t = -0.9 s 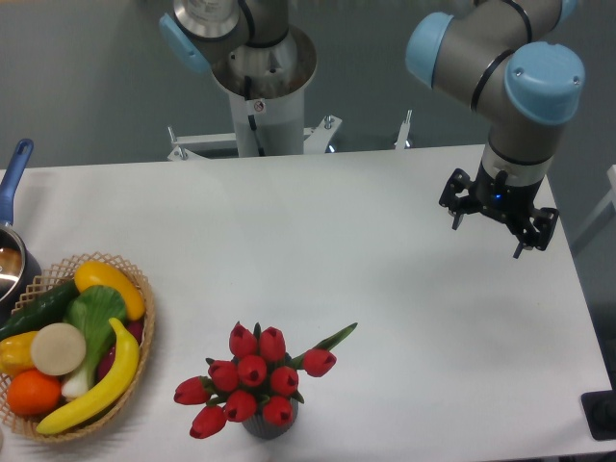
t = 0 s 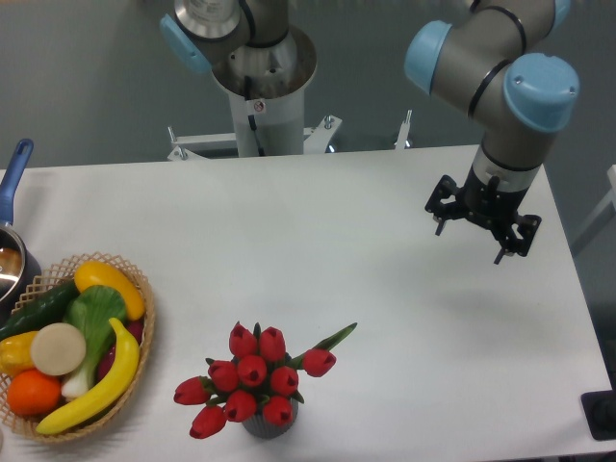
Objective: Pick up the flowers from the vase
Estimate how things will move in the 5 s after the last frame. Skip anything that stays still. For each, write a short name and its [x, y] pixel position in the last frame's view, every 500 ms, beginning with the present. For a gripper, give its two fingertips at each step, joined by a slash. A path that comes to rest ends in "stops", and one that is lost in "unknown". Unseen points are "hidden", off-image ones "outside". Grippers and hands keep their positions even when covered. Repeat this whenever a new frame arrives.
red tulip bouquet: [255, 378] [255, 378] [255, 378] [255, 378] [255, 378] [255, 378] [247, 384] [242, 376] [228, 357] [214, 350] [218, 352]
dark grey ribbed vase: [265, 393] [265, 393] [265, 393] [265, 393] [265, 393] [265, 393] [265, 393] [264, 393] [257, 391] [247, 378] [241, 367]
gripper: [496, 257]/[442, 231] [480, 269]/[425, 247] [461, 283]/[405, 264] [416, 297]/[357, 274] [377, 330]/[321, 294] [327, 380]/[277, 334] [295, 408]/[249, 358] [266, 405]/[223, 353] [241, 375]/[212, 339] [226, 358]/[223, 355] [234, 363]/[231, 360]

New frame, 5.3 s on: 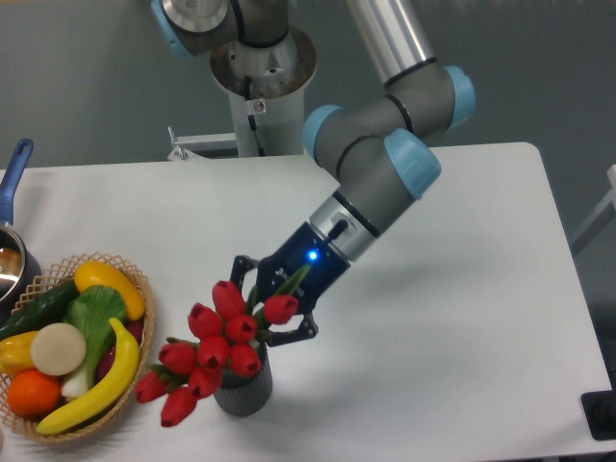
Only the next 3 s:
red tulip bouquet: [218, 345] [204, 317] [208, 294] [227, 271] [291, 275] [386, 301] [441, 314]
gripper: [229, 351]/[226, 348] [205, 324]/[202, 321] [208, 312]/[205, 308] [226, 291]/[222, 287] [272, 278]/[268, 275] [407, 309]/[407, 309] [453, 295]/[453, 295]

